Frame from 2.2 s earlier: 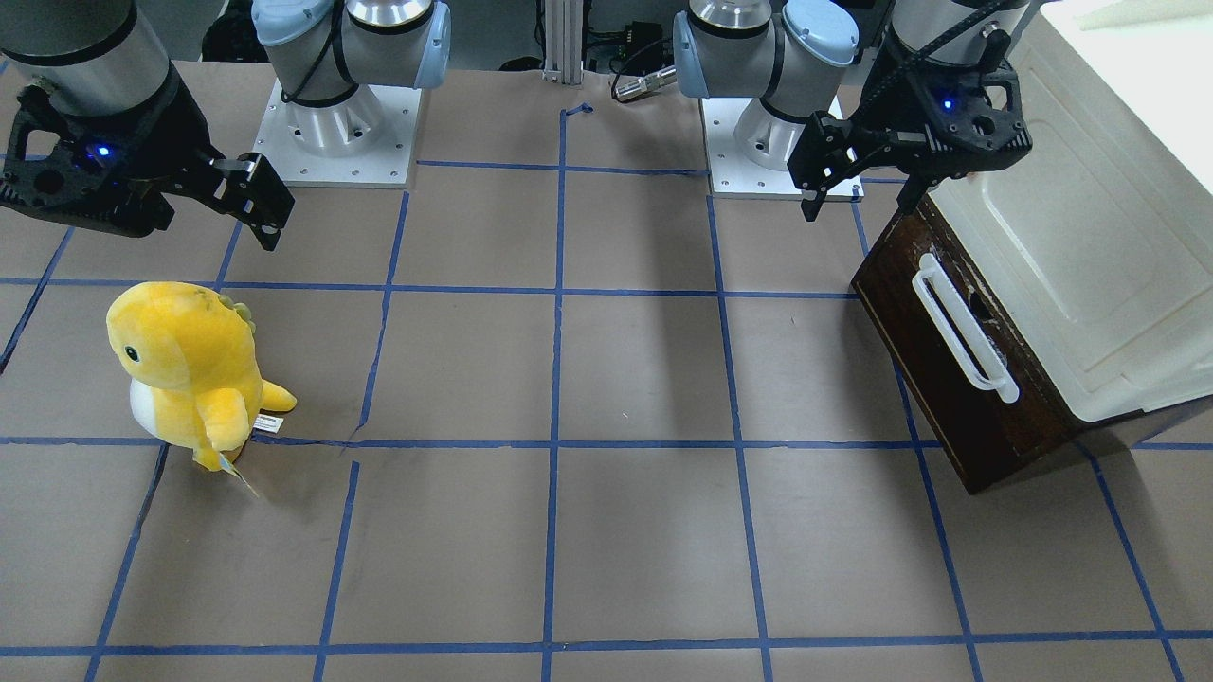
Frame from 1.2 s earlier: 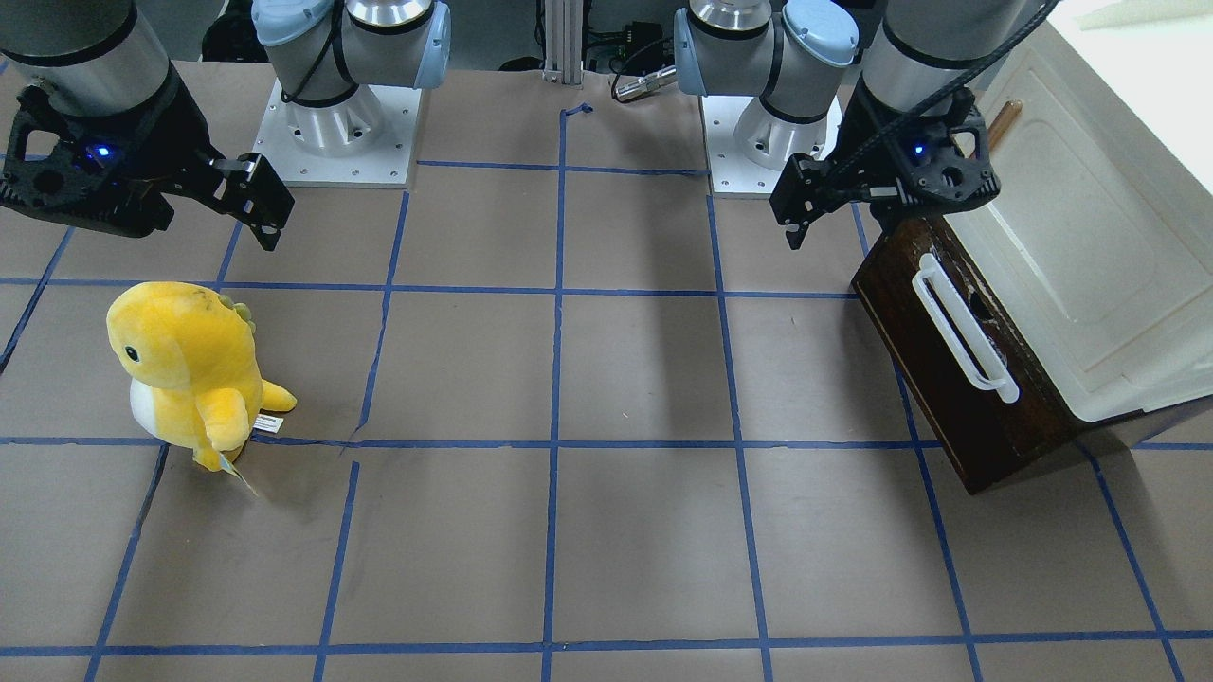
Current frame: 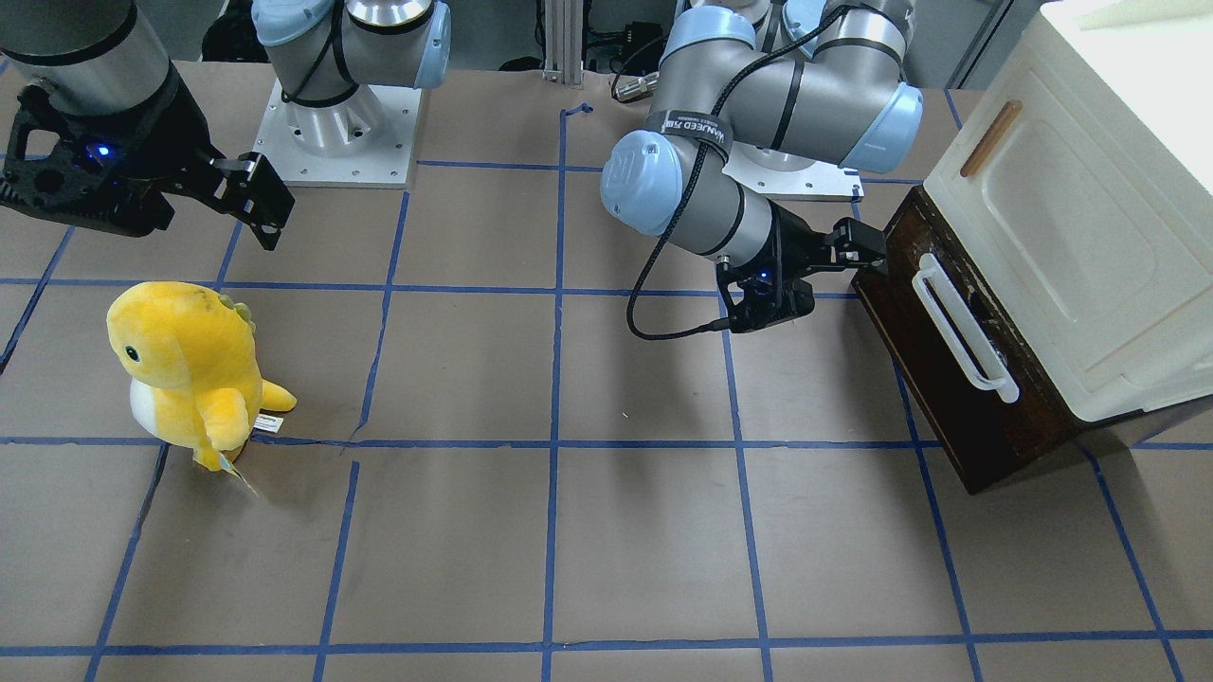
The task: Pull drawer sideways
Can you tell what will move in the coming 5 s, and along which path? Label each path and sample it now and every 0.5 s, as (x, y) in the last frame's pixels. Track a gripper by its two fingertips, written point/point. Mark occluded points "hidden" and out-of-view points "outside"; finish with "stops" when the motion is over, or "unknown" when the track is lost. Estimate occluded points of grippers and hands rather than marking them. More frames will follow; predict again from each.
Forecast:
robot's left gripper: (886, 269)/(819, 293) (923, 282)/(862, 302) (989, 285)/(925, 308) (995, 287)/(936, 321) (981, 312)/(929, 340) (981, 318)/(931, 342) (985, 316)/(937, 341) (987, 317)/(940, 343) (985, 316)/(940, 341) (988, 309)/(947, 336) (990, 307)/(954, 331)

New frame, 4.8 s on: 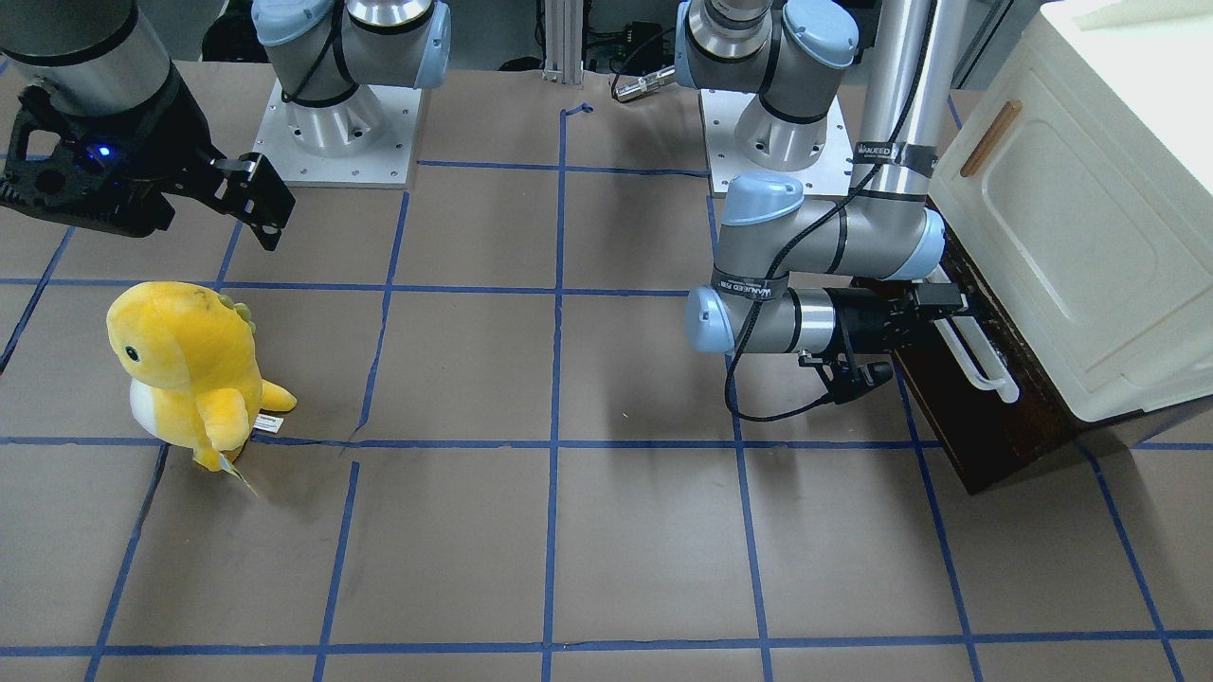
dark brown drawer with white handle: (982, 330) (982, 330) (982, 330) (981, 330) (979, 330) (977, 331) (973, 332) (965, 334) (956, 336) (950, 337) (947, 338)
robot's left gripper: (990, 306)/(952, 332) (986, 313)/(959, 331) (981, 322)/(969, 331) (979, 324)/(970, 330) (977, 325)/(968, 331) (973, 329)/(963, 335) (961, 334)/(952, 340) (949, 336)/(940, 342) (930, 340)/(921, 346) (916, 343)/(906, 349) (909, 344)/(900, 350)

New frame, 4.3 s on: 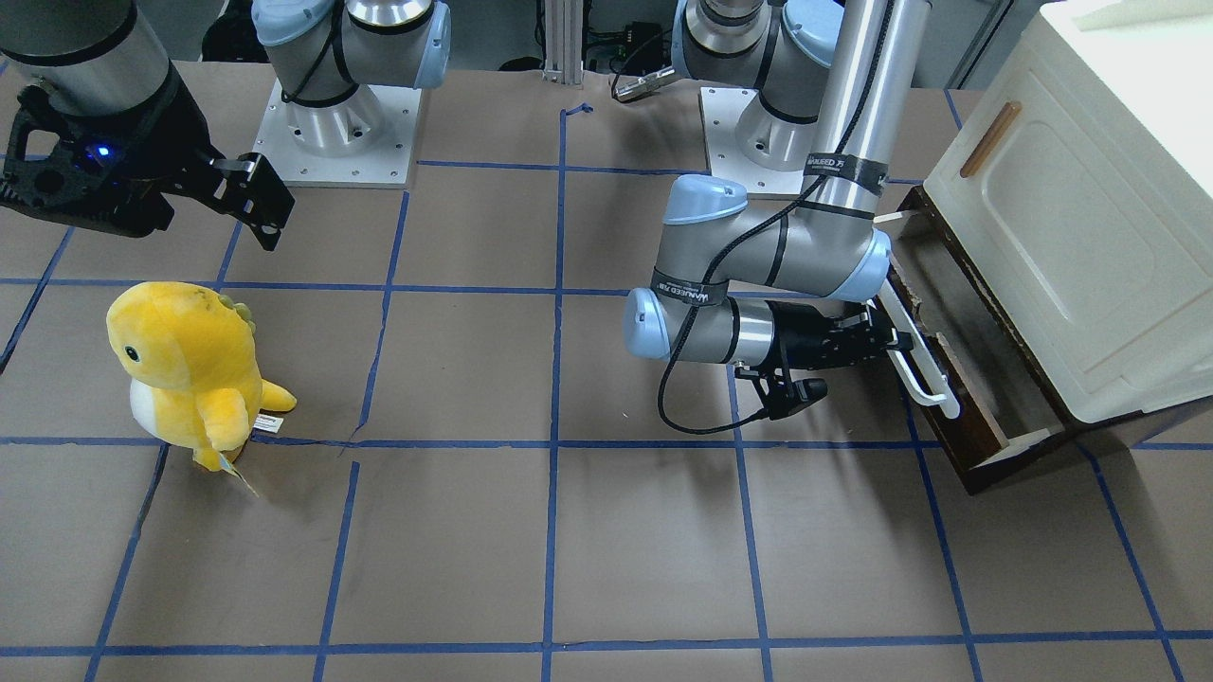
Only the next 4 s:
robot's left gripper: (920, 342)/(911, 348) (911, 344)/(902, 350) (907, 343)/(897, 350) (899, 332)/(859, 358) (833, 309)/(778, 336) (772, 264)/(690, 280) (776, 212)/(682, 210) (863, 208)/(763, 206) (874, 215)/(778, 209)

